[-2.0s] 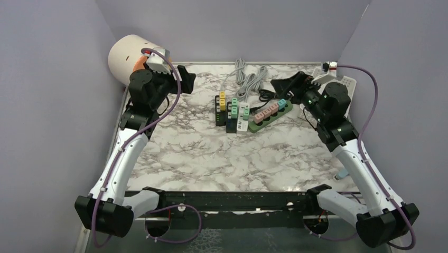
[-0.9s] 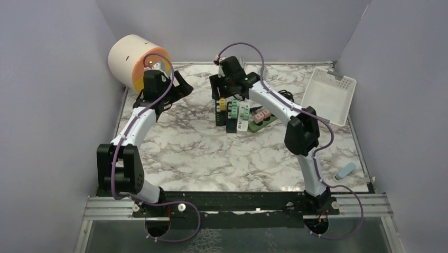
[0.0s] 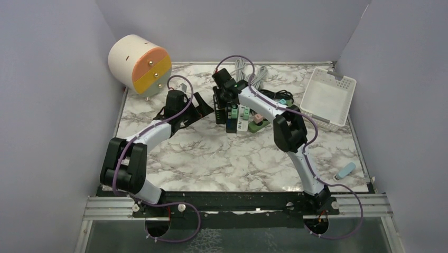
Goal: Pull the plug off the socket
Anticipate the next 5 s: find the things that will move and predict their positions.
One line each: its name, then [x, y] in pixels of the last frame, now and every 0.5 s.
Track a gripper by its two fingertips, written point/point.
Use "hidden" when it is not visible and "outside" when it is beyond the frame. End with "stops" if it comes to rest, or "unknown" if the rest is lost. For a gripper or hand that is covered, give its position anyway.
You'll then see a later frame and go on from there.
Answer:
black power strip: [220, 110] [219, 110] [215, 107] [213, 110] [208, 100] [198, 91] [197, 93] [198, 94] [202, 95] stops
yellow plug: hidden hidden [218, 102] [216, 97] [226, 123] [217, 138] [212, 137] stops
yellow plug: hidden hidden hidden hidden [213, 87] [205, 79] [204, 80] [205, 82] [208, 82] [209, 79] [209, 76]
robot's left gripper: [199, 118]/[213, 110] [205, 122]/[218, 113] [217, 121]/[220, 118] [217, 123]/[221, 120] [209, 113]/[213, 111] [199, 106]/[203, 104] [198, 107]/[202, 106] [197, 110]/[202, 109] [204, 112]/[209, 111] [208, 108]/[212, 106] [207, 106]/[211, 104]
robot's right gripper: [220, 107]/[225, 106] [219, 108]/[224, 106] [215, 107]/[220, 106] [214, 102]/[219, 101] [228, 136]/[232, 135] [215, 142]/[218, 141] [207, 138]/[218, 135] [210, 101]/[223, 99] [206, 87]/[216, 89] [206, 83]/[210, 84] [207, 80]/[211, 80]

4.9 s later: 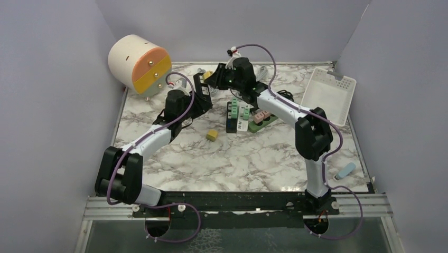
black power strip: [202, 92] [203, 94] [195, 99] [192, 107] stops
black power strip: [232, 117] [232, 117] [232, 117] [232, 117] [231, 117] [229, 113] [228, 110] stops
yellow plug: [212, 135] [212, 135] [212, 135] [212, 135] [211, 134] [207, 132] [203, 130] stops
yellow plug: [209, 76] [214, 79] [214, 78] [227, 141] [222, 140] [216, 134] [213, 130] stops
robot's left gripper: [207, 106]/[211, 104] [209, 108]/[213, 106] [199, 112]/[203, 110] [195, 120]/[199, 118] [189, 121]/[199, 117] [181, 120]/[197, 115] [179, 118]/[195, 113] [179, 117]/[195, 112] [179, 116]/[195, 111] [180, 116]/[195, 111] [187, 117]/[202, 112]
robot's right gripper: [207, 80]/[211, 80] [210, 83]/[213, 83] [213, 84]/[216, 83] [230, 145]/[232, 144] [224, 144]/[227, 144] [218, 137]/[221, 137] [209, 132]/[216, 131] [215, 118]/[226, 114] [226, 105]/[238, 100] [228, 109]/[236, 106] [229, 107]/[234, 105]

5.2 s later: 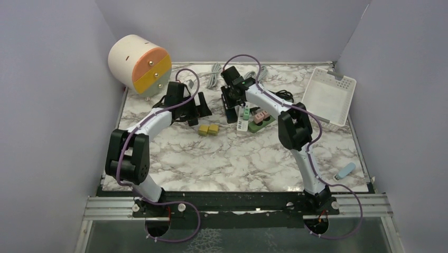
black power strip: [230, 108] [227, 102] [227, 102] [224, 104] [221, 104] [214, 101] [208, 101] stops
green plug: hidden hidden hidden hidden [230, 107] [228, 138] [215, 147] [203, 147] [197, 146] stops
green plug: hidden hidden hidden hidden [227, 90] [222, 89] [218, 89] stops
robot's left gripper: [196, 117]/[212, 114] [212, 114]/[226, 111] [220, 112]/[233, 108] [225, 113]/[228, 112] [221, 111]/[224, 109] [213, 109]/[217, 108] [208, 109]/[211, 108] stops
robot's right gripper: [229, 107]/[234, 105] [226, 99]/[231, 97] [226, 99]/[231, 97] [223, 93]/[229, 92] [231, 115]/[235, 113] [229, 141]/[232, 140] [213, 153]/[216, 152] [204, 152]/[207, 151] [207, 150]/[216, 146] [224, 97]/[234, 96] [217, 91]/[226, 92]

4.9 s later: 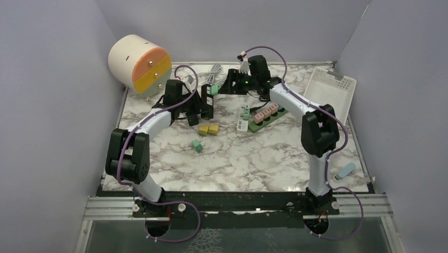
black power strip: [207, 102] [211, 102] [213, 100] [218, 96] [215, 96] [207, 91] [200, 91] [198, 94] [199, 94] [201, 94] [203, 96]
green plug: [215, 90] [218, 90] [220, 88] [224, 84] [223, 90] [222, 116] [218, 144] [217, 148] [221, 152] stops
robot's left gripper: [206, 110]/[209, 109] [209, 110]/[213, 109] [210, 109]/[214, 108] [215, 105]/[219, 104] [212, 106]/[216, 105] [206, 101]/[210, 99] [199, 101]/[203, 99] [197, 103]/[201, 102] [197, 103]/[201, 102] [200, 104]/[203, 103] [203, 102]/[207, 101]
robot's right gripper: [219, 92]/[228, 92] [214, 90]/[221, 91] [217, 88]/[221, 89] [221, 84]/[225, 84] [221, 88]/[226, 88] [218, 118]/[220, 117] [213, 145]/[215, 143] [207, 145]/[212, 140] [213, 135]/[223, 126] [230, 105]/[247, 99] [240, 112]/[253, 109]

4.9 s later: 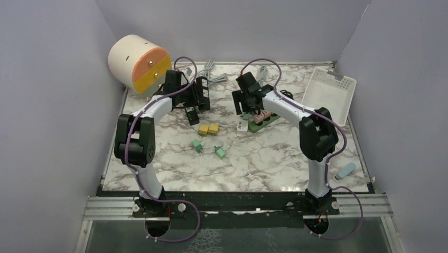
black power strip: [203, 94] [202, 108] stops
white power strip: [243, 117] [243, 117] [238, 113] [232, 97] [228, 93] [217, 85] [214, 95] [214, 101] stops
green plug: [246, 113] [246, 113] [241, 108] hidden hidden hidden hidden hidden hidden [213, 143] [213, 143]
robot's left gripper: [202, 103]/[206, 102] [200, 99]/[210, 96] [209, 101]/[224, 101] [219, 104]/[232, 105] [221, 106]/[234, 105] [217, 95]/[220, 94] [202, 92]/[212, 89] [192, 91]/[207, 87] [190, 98]/[205, 94] [189, 99]/[204, 95] [186, 118]/[201, 113]
robot's right gripper: [239, 112]/[254, 109] [243, 114]/[247, 113] [238, 108]/[243, 107] [232, 95]/[237, 94] [229, 93]/[234, 92] [227, 83]/[232, 82] [219, 124]/[224, 122] [204, 128]/[208, 125] [204, 135]/[207, 132] [199, 140]/[208, 131] [201, 125]/[210, 114]

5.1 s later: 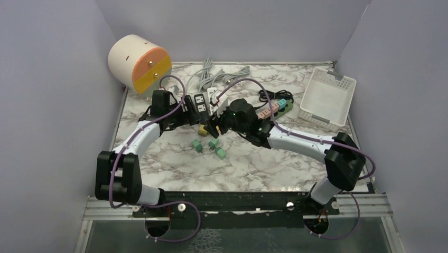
green power strip with pink and teal plugs: [270, 116] [270, 116] [270, 116] [270, 116] [270, 116] [270, 116] [270, 116] [270, 116] [270, 115] [268, 112] [265, 102]
green plug: [221, 152] [221, 152] [216, 151] [211, 149] [206, 146] stops
robot's left gripper: [185, 122]/[200, 117] [186, 134]/[194, 130] [190, 138]/[194, 136] [194, 136]/[196, 134] [196, 128]/[199, 127] [193, 122]/[195, 120] [190, 119]/[194, 118] [190, 120]/[194, 119] [189, 121]/[193, 119] [216, 113]/[223, 113] [240, 116]/[253, 116]
robot's right gripper: [204, 127]/[213, 117] [226, 157]/[231, 150] [223, 159]/[224, 157] [215, 154]/[217, 152] [210, 150]/[211, 148] [226, 132]/[235, 126] [257, 102]/[273, 109] [259, 114]/[274, 122] [264, 117]/[267, 119] [262, 112]/[267, 115] [260, 103]/[265, 106]

